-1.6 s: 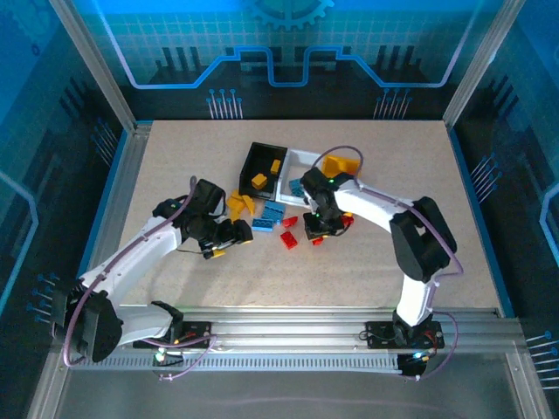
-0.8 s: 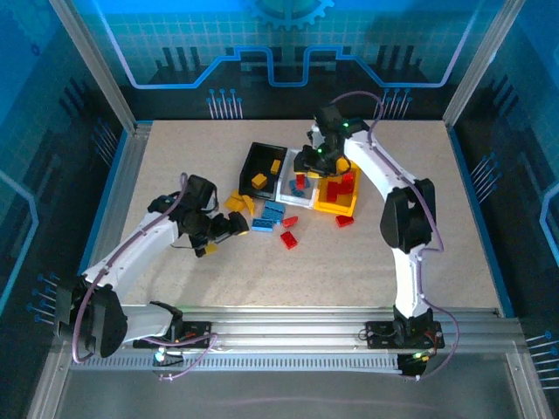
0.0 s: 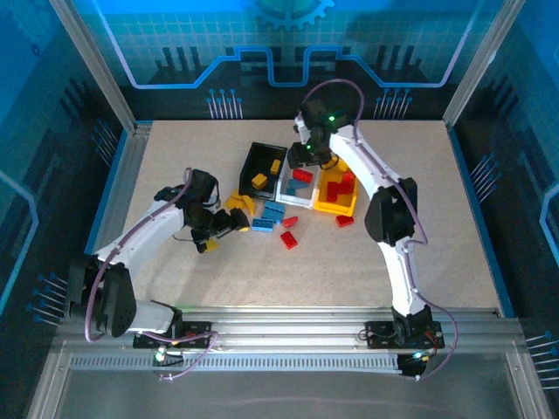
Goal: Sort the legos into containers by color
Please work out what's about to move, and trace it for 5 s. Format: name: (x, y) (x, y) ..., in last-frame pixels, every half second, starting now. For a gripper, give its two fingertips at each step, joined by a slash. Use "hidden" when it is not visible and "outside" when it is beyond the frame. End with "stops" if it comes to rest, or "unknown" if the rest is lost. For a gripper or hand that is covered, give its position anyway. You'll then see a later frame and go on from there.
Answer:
red lego brick: (302, 175) (304, 176) (305, 177) (306, 178) (324, 158) (339, 195) (342, 196) (342, 196) hidden hidden (342, 196)
yellow lego brick: hidden hidden hidden hidden hidden (235, 216) (235, 216) (234, 216) (232, 216) (227, 207) (257, 184)
robot's left gripper: (218, 245)/(245, 230) (219, 247)/(246, 233) (222, 245)/(249, 231) (222, 249)/(248, 235) (222, 248)/(248, 234) (223, 235)/(249, 220) (217, 228)/(242, 214) (223, 225)/(242, 215) (227, 225)/(237, 220) (226, 213)/(235, 208) (251, 170)/(261, 164)
robot's right gripper: (294, 166)/(309, 163) (297, 177)/(311, 168) (295, 179)/(307, 169) (298, 178)/(303, 173) (313, 153)/(320, 150) (336, 175)/(351, 172) (334, 202)/(350, 202) (332, 212)/(348, 213) (329, 214)/(345, 215) (325, 219)/(341, 219) (327, 222)/(343, 223)

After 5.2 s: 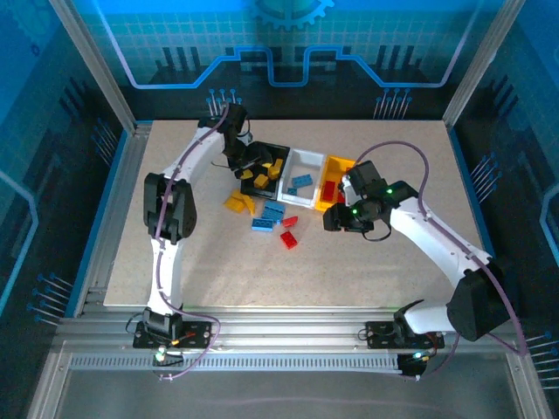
yellow curved lego brick: (248, 204) (248, 204) (248, 204) (248, 205) (247, 206) (239, 214) (239, 195) (256, 180) (268, 181) stops
robot's left gripper: (252, 175)/(268, 167) (235, 204)/(254, 198) (243, 213)/(259, 208) (247, 208)/(257, 205) (249, 210)/(253, 209) (240, 220)/(244, 219) (243, 199)/(248, 197) (261, 173)/(266, 171) (256, 175)/(269, 171) (239, 194)/(256, 188) (214, 226)/(231, 218)
robot's right gripper: (327, 225)/(343, 226) (318, 231)/(334, 232) (318, 232)/(334, 232) (321, 234)/(337, 234) (321, 235)/(337, 235) (319, 232)/(335, 232) (321, 245)/(336, 246) (327, 252)/(342, 254) (325, 258)/(341, 260) (298, 249)/(316, 246) (280, 245)/(295, 237)

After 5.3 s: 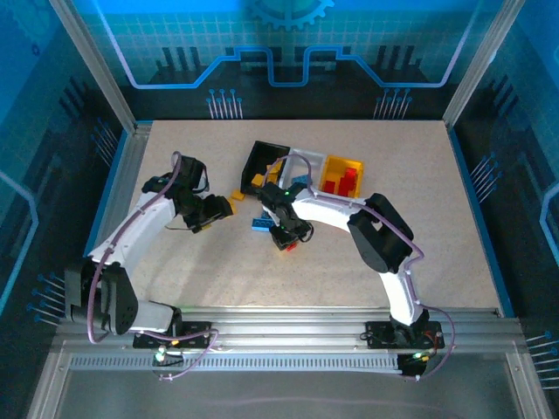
red lego brick: (289, 243) hidden (346, 189) (344, 186) (344, 186) hidden hidden hidden hidden (346, 181) (345, 180)
red curved lego brick: hidden (290, 222) (290, 222) (290, 222) (290, 222) (290, 222) (292, 224) (309, 228) (341, 214) (355, 189) hidden
blue lego brick: (262, 224) (262, 224) (262, 224) (262, 224) (261, 224) (248, 207) (252, 186) (273, 175) (298, 176) (301, 181) (301, 181)
robot's left gripper: (211, 224)/(228, 216) (232, 235)/(253, 229) (247, 225)/(273, 226) (249, 223)/(274, 227) (254, 222)/(271, 225) (241, 207)/(259, 206) (241, 181)/(260, 179) (265, 174)/(283, 172) (291, 172)/(312, 170) (274, 186)/(302, 184) (245, 218)/(274, 220)
robot's right gripper: (284, 246)/(293, 240) (309, 205)/(319, 202) (341, 184)/(354, 187) (347, 201)/(364, 206) (336, 219)/(354, 223) (292, 224)/(310, 229) (286, 219)/(300, 225) (301, 231)/(308, 233) (347, 211)/(354, 215) (347, 174)/(361, 183) (350, 207)/(369, 212)

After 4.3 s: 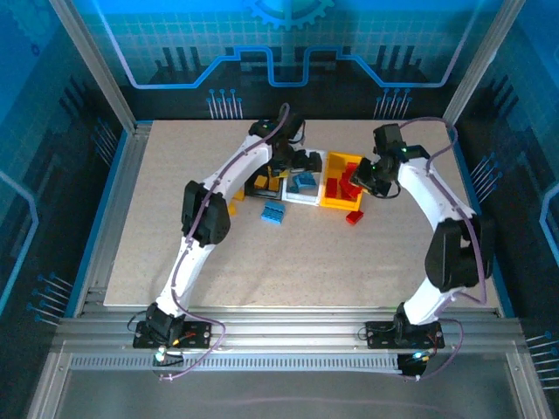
red lego brick: (354, 216) (354, 216) (354, 216) (354, 215) (362, 222) (351, 187) (344, 173) (339, 168) stops
blue lego brick: (272, 216) (272, 216) (272, 216) (272, 216) (272, 216) (272, 216) (272, 216) (272, 217) (272, 211) (275, 211) (285, 238)
robot's left gripper: (288, 175)/(315, 172) (248, 210)/(277, 211) (248, 217)/(277, 219) (247, 219)/(276, 221) (246, 220)/(276, 222) (246, 223)/(275, 225) (248, 222)/(276, 224) (259, 212)/(285, 216) (261, 216)/(278, 218) (270, 198)/(287, 197) (286, 239)/(302, 247)
robot's right gripper: (354, 183)/(361, 188) (351, 184)/(369, 192) (348, 220)/(367, 224) (347, 215)/(361, 218) (358, 225)/(369, 228) (352, 184)/(366, 188) (346, 191)/(364, 196) (350, 205)/(370, 212) (350, 205)/(369, 212) (344, 211)/(362, 218) (332, 211)/(349, 218)

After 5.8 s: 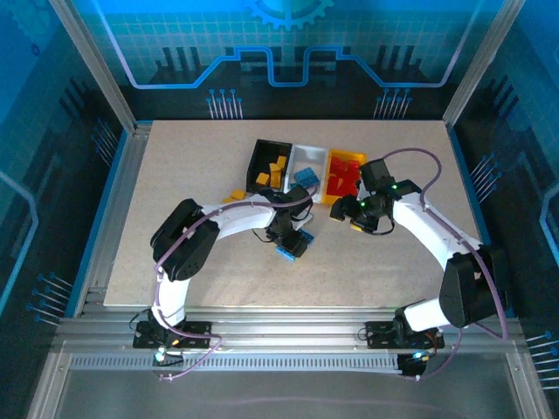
yellow lego brick: (229, 206) hidden (229, 206) (229, 206) (229, 206) (229, 206) hidden (229, 206) (229, 205) (233, 197) (244, 184)
blue lego brick: (286, 252) (269, 222) (270, 176) (287, 169) (302, 175) stops
blue lego brick: (303, 237) (303, 237) (303, 237) (309, 239) (322, 244) (315, 209) (306, 172) stops
robot's left gripper: (283, 243)/(297, 253) (246, 208)/(263, 209) (262, 167)/(280, 164) (283, 168)/(301, 164) (290, 176)/(317, 170) (272, 167)/(302, 164) (213, 219)/(244, 217) (213, 214)/(238, 211) (224, 207)/(232, 206) (235, 174)/(243, 171) (253, 155)/(272, 147)
robot's right gripper: (334, 217)/(351, 225) (305, 232)/(323, 227) (294, 231)/(308, 220) (304, 243)/(313, 236) (320, 242)/(327, 239) (317, 211)/(321, 210) (300, 167)/(311, 167) (313, 184)/(327, 184) (320, 191)/(333, 192) (322, 204)/(334, 205) (320, 226)/(333, 227)

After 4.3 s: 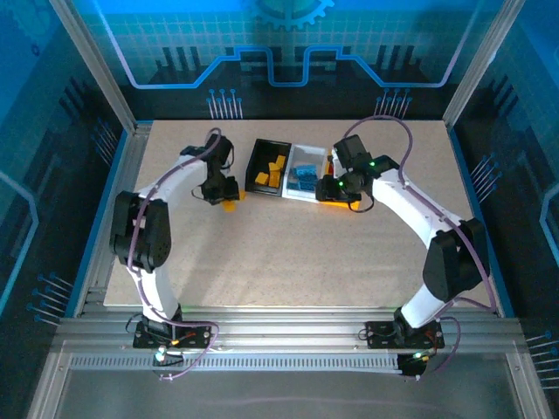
yellow lego brick: (228, 203) (240, 189) (251, 176) (263, 162) stops
yellow lego brick: (238, 195) (238, 195) (238, 195) (238, 195) hidden (234, 201) (237, 185) (255, 153) (264, 158) (265, 158) (276, 170)
robot's left gripper: (225, 202)/(233, 200) (252, 150)/(261, 147) (237, 168)/(259, 166) (227, 187)/(248, 191) (230, 194)/(247, 198) (229, 200)/(241, 202) (231, 182)/(244, 180) (249, 151)/(261, 147) (258, 157)/(270, 153) stops
robot's right gripper: (320, 196)/(333, 196) (318, 218)/(332, 218) (326, 232)/(340, 233) (310, 235)/(324, 235) (308, 230)/(322, 229) (305, 226)/(320, 225) (310, 234)/(324, 233) (329, 237)/(344, 237) (340, 249)/(354, 250) stops

